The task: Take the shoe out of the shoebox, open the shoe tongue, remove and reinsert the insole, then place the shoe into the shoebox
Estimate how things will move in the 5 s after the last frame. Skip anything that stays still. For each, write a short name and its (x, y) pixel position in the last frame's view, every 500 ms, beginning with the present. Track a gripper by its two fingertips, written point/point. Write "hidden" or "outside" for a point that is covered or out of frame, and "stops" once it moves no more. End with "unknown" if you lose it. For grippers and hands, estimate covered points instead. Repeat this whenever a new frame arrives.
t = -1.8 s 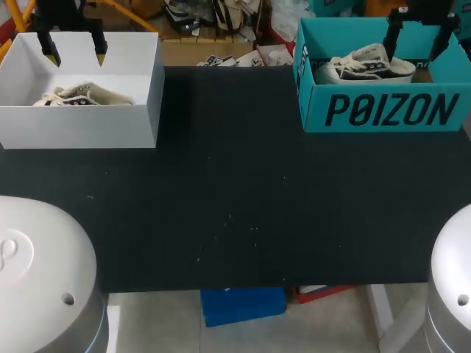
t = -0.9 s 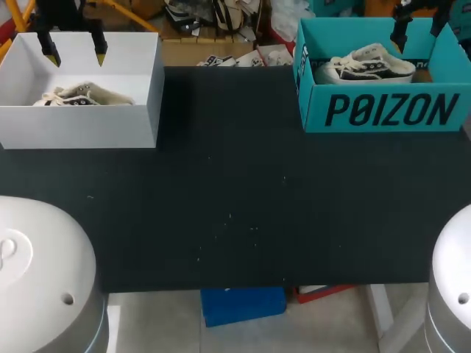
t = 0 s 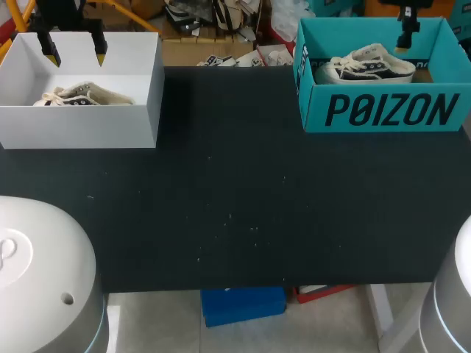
black and white canvas sneaker: (365, 71) (365, 71) (365, 71) (365, 71) (365, 71) (365, 71) (365, 71) (370, 68) (380, 54) (391, 28) (356, 32)
robot's right gripper: (398, 51)/(400, 23) (394, 57)/(389, 40) (380, 65)/(377, 54) (374, 70)/(372, 61) (371, 77)/(370, 67) (369, 85)/(368, 77) (368, 82)/(368, 82) (374, 73)/(374, 73) (383, 58)/(383, 58) (392, 32)/(392, 31) (372, 23)/(372, 23)

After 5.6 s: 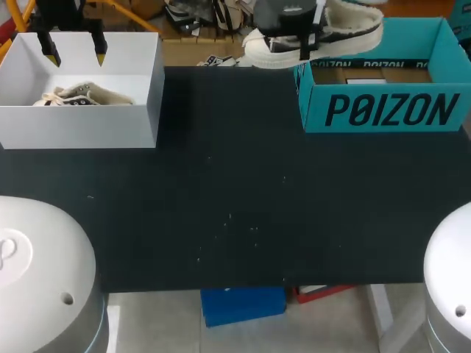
black and white canvas sneaker: (314, 36) (254, 84) (232, 130) (222, 165) (218, 187) (219, 195) stops
robot's right gripper: (312, 48)/(312, 47) (248, 96)/(248, 96) (225, 141)/(225, 140) (215, 177)/(215, 176) (218, 200)/(218, 199) (218, 208)/(219, 201) (220, 202)/(219, 167) (245, 186)/(240, 148) (258, 181)/(252, 143) stops

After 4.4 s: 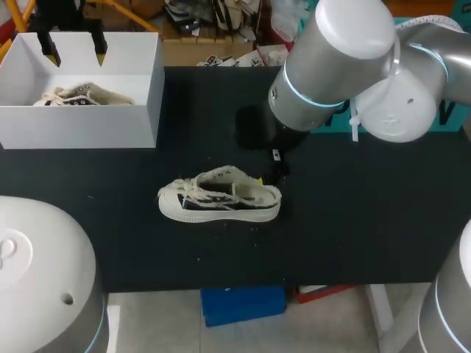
robot's right gripper: (260, 181)/(253, 143) (260, 181)/(253, 143) (255, 189)/(253, 151) (253, 201)/(258, 165) (255, 214)/(262, 180) (263, 214)/(270, 183) (268, 212)/(274, 181) (263, 211)/(269, 181) (259, 217)/(265, 188) (257, 218)/(262, 190) (256, 216)/(261, 191)

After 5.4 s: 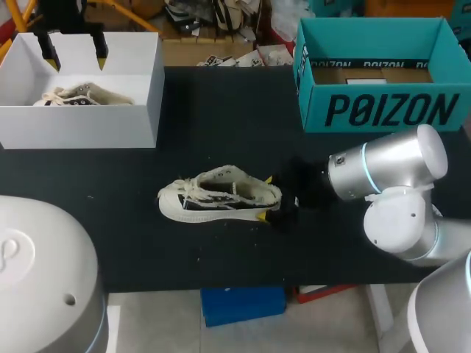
robot's left gripper: (60, 69)/(100, 69) (97, 85)/(138, 85) (93, 79)/(134, 80) (137, 106)/(176, 112) (167, 132)/(204, 143) (184, 155)/(222, 169) (196, 165)/(233, 180) (204, 172)/(239, 187) (200, 176)/(234, 192) (203, 179)/(227, 191) (217, 183)/(219, 184)

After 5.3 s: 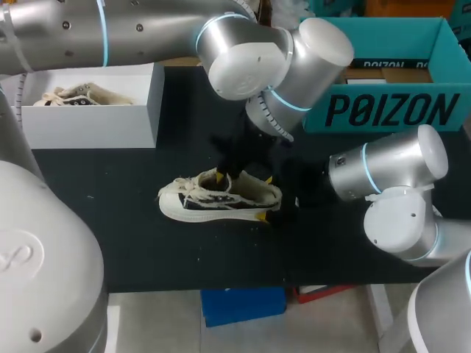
robot's left gripper: (219, 179)/(220, 180) (209, 170)/(210, 170) (195, 165)/(196, 165) (181, 172)/(182, 173) (178, 175)/(179, 175) (170, 152)/(193, 160) (188, 149)/(194, 154) (193, 156)/(193, 156) (207, 161)/(207, 161) (215, 173)/(215, 173) (221, 170)/(221, 170)

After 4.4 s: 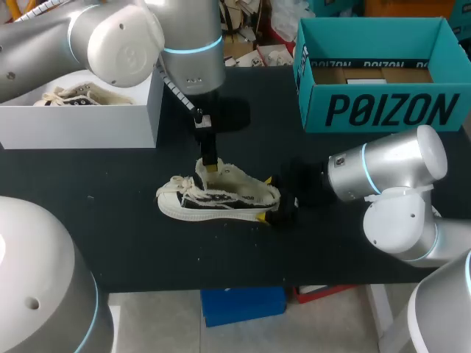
robot's left gripper: (214, 173)/(214, 173) (219, 169)/(219, 169) (225, 174)/(225, 174) (230, 186)/(230, 186) (231, 199)/(231, 199) (233, 210)/(233, 210) (233, 214)/(233, 214) (231, 209)/(231, 217) (228, 206)/(228, 217) (227, 205)/(227, 217) (226, 195)/(226, 208)

